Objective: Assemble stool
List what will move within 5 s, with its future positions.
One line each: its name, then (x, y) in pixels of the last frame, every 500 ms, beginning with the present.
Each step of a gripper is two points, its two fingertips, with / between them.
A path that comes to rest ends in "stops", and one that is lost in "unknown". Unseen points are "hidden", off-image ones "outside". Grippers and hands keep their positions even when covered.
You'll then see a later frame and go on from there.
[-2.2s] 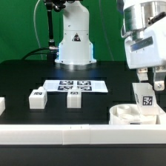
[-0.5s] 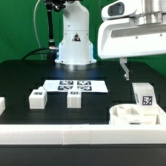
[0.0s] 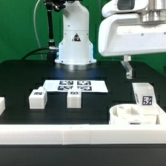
white stool leg: (146, 100) (146, 100) (146, 100) (146, 100) (146, 100) (146, 100) (146, 100) (146, 100) (142, 100) (140, 100) (143, 100)
round white stool seat: (133, 117) (133, 117) (133, 117) (133, 117) (133, 117) (133, 117) (133, 117) (133, 117) (129, 117) (126, 117) (127, 115)
gripper: (135, 77)/(164, 75) (136, 76)/(164, 73) (136, 78)/(164, 74) (136, 81)/(155, 75) (142, 83)/(149, 76) (154, 86)/(148, 78) (154, 91)/(146, 82) (151, 95)/(145, 87) (147, 93)/(146, 89) (139, 93)/(145, 90) (138, 91)/(152, 91)

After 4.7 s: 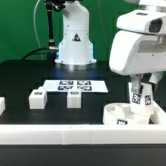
white stool leg: (142, 100) (143, 99) (144, 99) (145, 100) (146, 100) (149, 101) (152, 101) stops
round white stool seat: (127, 116) (127, 114) (127, 113) (129, 113) (130, 114) (130, 114) (132, 116) stops
gripper: (139, 92)/(149, 91) (138, 90)/(153, 91) (138, 89)/(154, 92) (138, 90)/(153, 93) (141, 90)/(154, 94) (144, 90)/(153, 95) (150, 91)/(153, 94) (153, 92)/(151, 95) (154, 92)/(149, 94) (154, 87)/(148, 91) (154, 83)/(147, 87)

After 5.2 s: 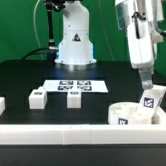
gripper: (149, 83)/(148, 87) (136, 76)/(138, 78) (134, 77)/(138, 79) (122, 80)/(138, 81) (112, 80)/(138, 81) (105, 81)/(136, 80) (84, 86)/(114, 86) (63, 88)/(93, 89) (53, 92)/(82, 94) (57, 95)/(84, 96) (56, 91)/(83, 90)

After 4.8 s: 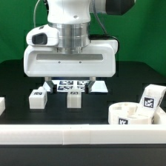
white stool leg: (74, 98) (74, 98) (74, 98) (74, 98) (74, 98) (74, 98) hidden hidden (76, 90) (76, 89) (81, 82)
gripper: (57, 93)/(85, 93) (58, 90)/(85, 89) (59, 89)/(85, 90) (58, 90)/(83, 93) (58, 92)/(83, 94) (63, 96)/(88, 96) (62, 97)/(87, 97) (65, 98)/(85, 98) (68, 96)/(81, 96) (71, 77)/(85, 79) (73, 79)/(88, 80)

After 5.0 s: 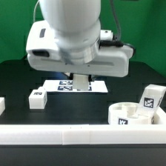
white stool leg: (81, 82) (90, 82) (104, 77) (114, 77) (120, 78) (123, 81) (124, 84) (125, 88) (123, 89) (122, 91) (121, 94)
gripper: (73, 79)/(88, 80) (83, 75)/(98, 76) (97, 67)/(113, 67) (106, 64)/(122, 64) (114, 64)/(131, 63) (114, 65)/(130, 64) (113, 67)/(130, 66) (117, 73)/(133, 73) (116, 75)/(132, 75) (114, 75)/(130, 76) (114, 80)/(130, 80)

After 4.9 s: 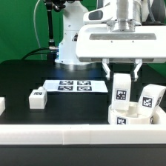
gripper: (114, 79)/(130, 80) (113, 80)/(129, 81) (107, 77)/(137, 77) (106, 65)/(138, 65) (104, 69)/(136, 68) (102, 71)/(133, 71) (101, 76)/(132, 78) (102, 77)/(132, 80) (106, 82)/(136, 85) (113, 82)/(129, 84) (112, 83)/(125, 85)

